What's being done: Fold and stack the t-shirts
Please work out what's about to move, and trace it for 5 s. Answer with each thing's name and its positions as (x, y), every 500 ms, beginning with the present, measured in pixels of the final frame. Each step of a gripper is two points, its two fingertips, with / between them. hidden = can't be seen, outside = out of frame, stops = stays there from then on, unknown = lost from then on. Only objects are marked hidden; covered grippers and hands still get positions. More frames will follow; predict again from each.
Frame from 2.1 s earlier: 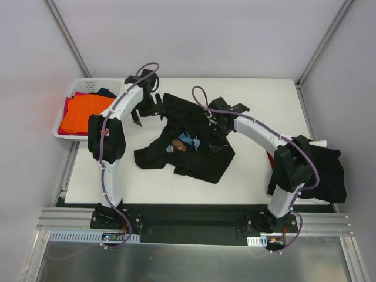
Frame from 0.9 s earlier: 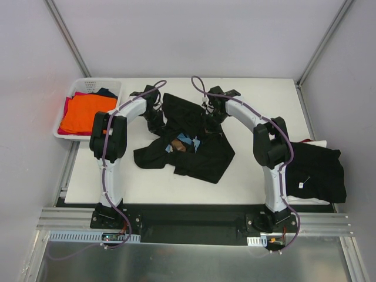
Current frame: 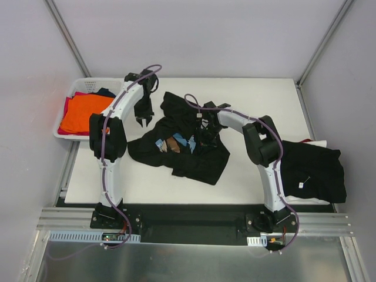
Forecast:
black t-shirt with brushstroke print: (184, 142) (188, 145) (192, 148) (196, 150) (196, 150) (195, 149) (195, 147) (192, 146) (189, 144) (185, 143) (185, 143)
robot's left gripper: (143, 125)/(146, 125) (163, 130)/(167, 129) (164, 132)/(168, 131) (179, 132)/(198, 131) (178, 136)/(196, 136) (188, 129)/(188, 129) (178, 124)/(178, 124) (146, 104)/(146, 104) (128, 109)/(128, 109) (120, 122)/(121, 122) (115, 122)/(133, 115)
robot's right gripper: (199, 157)/(199, 157) (210, 161)/(210, 161) (218, 164)/(219, 164) (207, 138)/(216, 140) (213, 140)/(223, 142) (214, 143)/(224, 145) (212, 145)/(222, 147) (211, 147)/(220, 149) (210, 147)/(220, 148) (206, 143)/(215, 145) (209, 138)/(209, 138)

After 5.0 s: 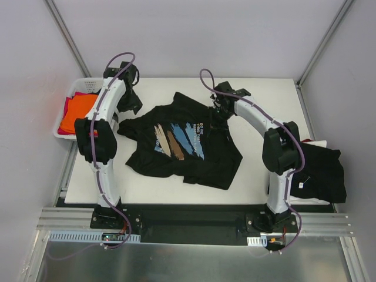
black t-shirt with brushstroke print: (185, 143) (185, 143) (185, 143) (188, 146) (190, 149) (190, 149) (190, 149) (190, 149) (193, 147) stops
robot's left gripper: (117, 121)/(134, 114) (170, 127)/(183, 125) (167, 134)/(180, 133) (168, 133)/(182, 131) stops
robot's right gripper: (209, 136)/(209, 136) (213, 118)/(213, 118) (208, 126)/(208, 126) (221, 134)/(221, 134) (231, 137)/(232, 137) (219, 111)/(219, 111) (210, 114)/(210, 114) (218, 116)/(218, 116) (234, 117)/(234, 117) (245, 117)/(245, 117) (239, 111)/(242, 114)

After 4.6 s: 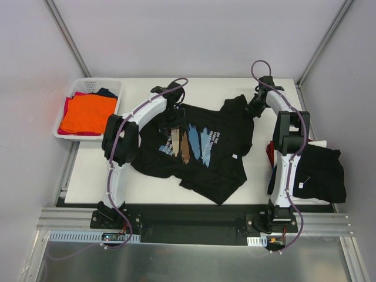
robot's left gripper: (170, 137)/(183, 135) (171, 132)/(184, 130) (164, 120)/(165, 119) (162, 124)/(162, 124) (169, 124)/(169, 124) (152, 125)/(167, 123) (151, 126)/(162, 124) (155, 121)/(165, 119) (158, 124)/(161, 123) (159, 117)/(160, 117) (131, 103)/(133, 102)
robot's right gripper: (246, 117)/(246, 117) (236, 109)/(237, 110) (216, 146)/(218, 146) (211, 159)/(211, 159) (208, 165)/(208, 165) (208, 165)/(208, 165) (208, 165)/(208, 165) (209, 166)/(209, 166) (210, 167)/(210, 167) (210, 167)/(210, 167) (213, 169)/(213, 169)

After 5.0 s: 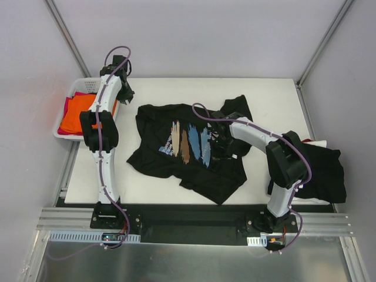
robot's left gripper: (127, 103)/(130, 102) (135, 120)/(152, 112) (144, 115)/(161, 109) (146, 115)/(163, 110) (146, 119)/(162, 114) (153, 114)/(153, 114) (144, 99)/(146, 99) (118, 101)/(136, 95) (130, 114)/(148, 109) (157, 141)/(175, 140) (154, 145)/(173, 144)
robot's right gripper: (214, 170)/(214, 170) (214, 170)/(214, 170) (213, 168)/(214, 168) (213, 167)/(213, 167) (213, 167)/(213, 167) (213, 167)/(213, 167) (213, 168)/(213, 168) (217, 174)/(217, 174) (216, 174)/(216, 174) (219, 143)/(219, 143) (216, 122)/(216, 122)

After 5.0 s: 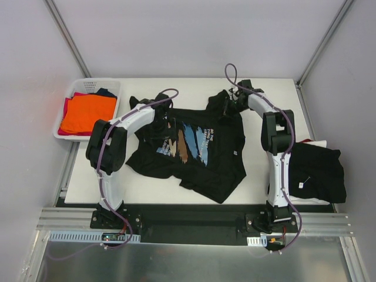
robot's left gripper: (154, 145)/(173, 144) (156, 150)/(175, 149) (153, 164)/(172, 163) (162, 136)/(183, 134) (151, 157)/(170, 157) (150, 159)/(170, 159) (150, 161)/(170, 162) (155, 148)/(173, 150) (154, 152)/(172, 154) (166, 128)/(167, 128) (150, 128)/(150, 128)
robot's right gripper: (216, 122)/(216, 122) (212, 122)/(212, 122) (227, 115)/(227, 115) (221, 111)/(225, 115) (224, 163)/(231, 167) (226, 182)/(237, 186) (229, 196)/(241, 201) (228, 180)/(233, 181) (229, 187)/(233, 189) (217, 144)/(217, 144) (222, 143)/(222, 143)

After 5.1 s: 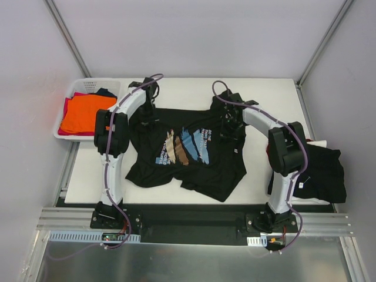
robot's left gripper: (152, 130)/(153, 130) (159, 127)/(159, 127) (147, 126)/(148, 126) (142, 119)/(160, 113) (154, 152)/(154, 152) (132, 158)/(153, 153) (125, 170)/(145, 165) (119, 173)/(138, 166) (129, 172)/(139, 166) (125, 175)/(132, 171) (126, 178)/(137, 173)
robot's right gripper: (219, 144)/(219, 144) (215, 142)/(215, 142) (223, 142)/(223, 142) (217, 139)/(228, 144) (218, 170)/(226, 171) (219, 170)/(227, 171) (220, 170)/(228, 171) (223, 171)/(231, 171) stops

